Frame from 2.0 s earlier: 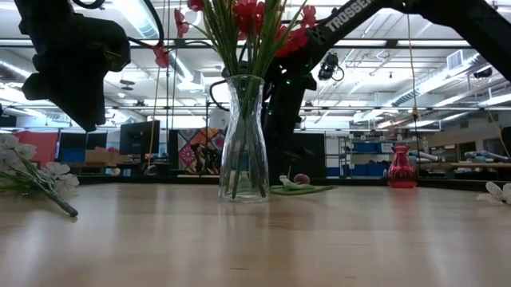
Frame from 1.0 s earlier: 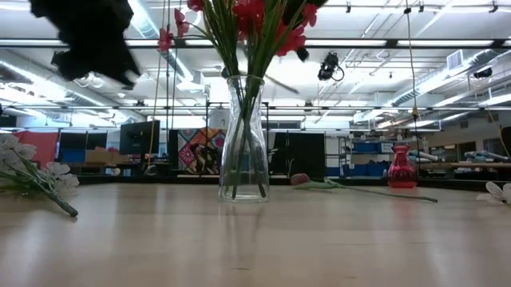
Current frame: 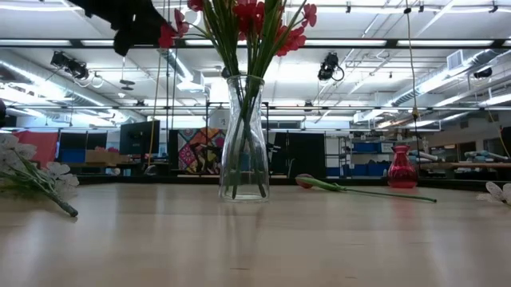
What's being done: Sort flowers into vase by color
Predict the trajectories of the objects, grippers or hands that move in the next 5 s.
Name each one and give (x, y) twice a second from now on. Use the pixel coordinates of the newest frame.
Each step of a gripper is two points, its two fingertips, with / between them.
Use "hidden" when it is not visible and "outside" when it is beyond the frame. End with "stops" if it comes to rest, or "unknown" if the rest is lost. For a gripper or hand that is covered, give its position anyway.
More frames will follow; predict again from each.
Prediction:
robot's left gripper: (174, 44)/(177, 35) outside outside outside outside outside outside outside (224, 8)/(224, 7) (206, 32)/(205, 20) (196, 40)/(196, 26)

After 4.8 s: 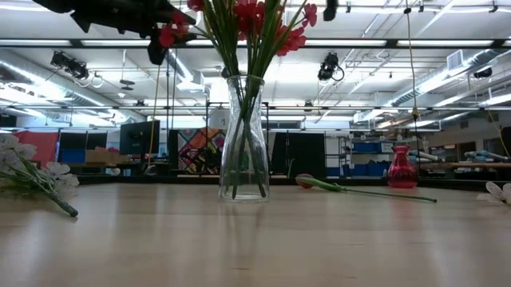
clear glass vase: (244, 140) (244, 140) (244, 140) (244, 140) (244, 140) (244, 140) (244, 140) (245, 140) (237, 140) (229, 140) (227, 140)
red flower bouquet: (243, 63) (243, 63) (244, 63) (244, 63) (244, 63) (244, 63) (244, 63) (244, 62) (237, 61) (229, 61) (226, 61)
flower with broad green leaves: hidden hidden hidden hidden hidden (243, 13) (243, 25) (242, 40) (241, 50) (238, 55) (238, 62)
robot's left gripper: (196, 37)/(195, 23) (196, 42)/(197, 28) (196, 43)/(197, 29) (195, 45)/(197, 31) (194, 45)/(194, 30) (193, 45)/(193, 30) (192, 47)/(192, 31) (192, 47)/(192, 32) (192, 49)/(193, 34) (192, 50)/(193, 35) (192, 52)/(194, 39)

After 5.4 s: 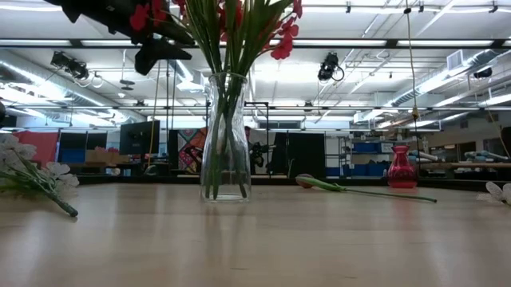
red tulip: (347, 188) (347, 188) (347, 188) (348, 188) (341, 166) (337, 107) (362, 62) (378, 78) (380, 91) (387, 103) (387, 107)
robot's left gripper: (190, 58)/(194, 44) (168, 88)/(173, 76) (161, 94)/(167, 84) (158, 97)/(167, 87) (155, 100)/(165, 90) (156, 99)/(165, 92) (170, 87)/(177, 80) (166, 89)/(174, 84) (166, 89)/(174, 84) (165, 91)/(173, 85) (139, 109)/(152, 102)
robot's right gripper: outside (313, 63)/(327, 73) (328, 148)/(343, 154) (329, 190)/(343, 192) (331, 187)/(332, 188) (325, 99)/(325, 100) (364, 63)/(365, 63) (379, 68)/(380, 68) (373, 86)/(375, 86) (386, 100)/(392, 99) (391, 113)/(401, 117)

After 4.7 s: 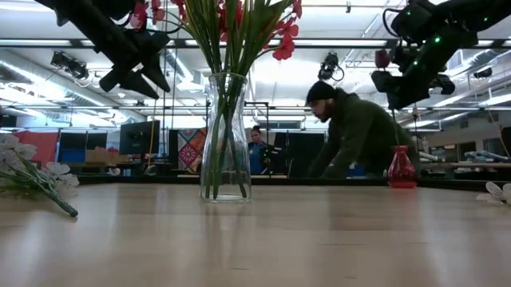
red tulip: (391, 105) (384, 108) stops
white blossom sprig: (30, 175) (30, 175) (30, 175) (30, 175) (30, 175) (31, 177) (44, 176) (98, 154) (152, 132) (200, 44) (249, 24)
robot's left gripper: (158, 97)/(168, 91) (141, 103)/(155, 94) (112, 107)/(133, 97) (40, 131)/(79, 121) outside outside/(48, 166) (8, 201)/(68, 194) (52, 181)/(56, 181) (139, 132)/(141, 131) (210, 57)/(211, 56) (256, 24)/(256, 22)
robot's right gripper: (390, 109)/(396, 109) (400, 111)/(413, 116) (389, 81)/(400, 89) (386, 71)/(396, 81) (384, 68)/(394, 79) (384, 69)/(394, 79) (388, 72)/(398, 82) (387, 75)/(396, 82) (349, 58)/(354, 67) (315, 37)/(318, 52) (288, 23)/(290, 43)

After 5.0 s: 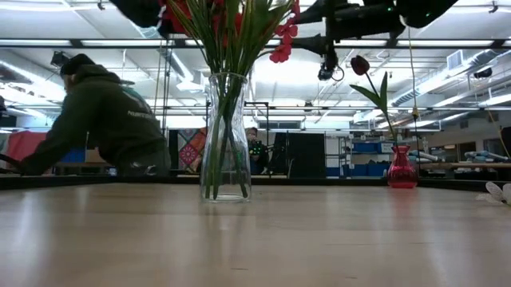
white blossom sprig: (249, 24) (281, 12) (310, 7) (339, 2) (387, 24) (394, 62) (395, 78) (401, 98) (404, 112) stops
robot's left gripper: (256, 24)/(256, 22) (287, 11)/(287, 9) (285, 20)/(284, 12) (245, 15)/(245, 0) (239, 29)/(241, 17) (239, 31)/(240, 21) (235, 39)/(239, 32) (233, 40)/(238, 34) (226, 54)/(231, 46) (221, 63)/(226, 56) (216, 70)/(222, 63)
robot's right gripper: (288, 23)/(290, 43) (281, 7)/(282, 26) (283, 29)/(284, 30) (333, 16)/(334, 16) (382, 44)/(382, 45) (392, 88)/(393, 88) (394, 101)/(400, 101) (391, 103)/(399, 104) (409, 123)/(428, 128) (398, 116)/(418, 125) (398, 107)/(421, 119)

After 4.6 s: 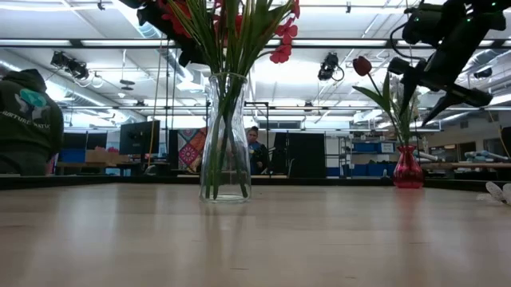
robot's left gripper: (219, 65)/(224, 59) (216, 70)/(221, 64) (210, 77)/(216, 70) (181, 123)/(189, 115) (122, 136)/(135, 129) (21, 119)/(24, 107) outside outside outside outside outside
robot's right gripper: (399, 116)/(421, 126) (399, 105)/(423, 117) (406, 113)/(435, 124) (403, 123)/(431, 134) (409, 139)/(431, 150) (404, 150)/(422, 160) (383, 144)/(400, 156) (388, 143)/(406, 155) (390, 142)/(409, 155) (383, 140)/(404, 154) (336, 117)/(356, 135)

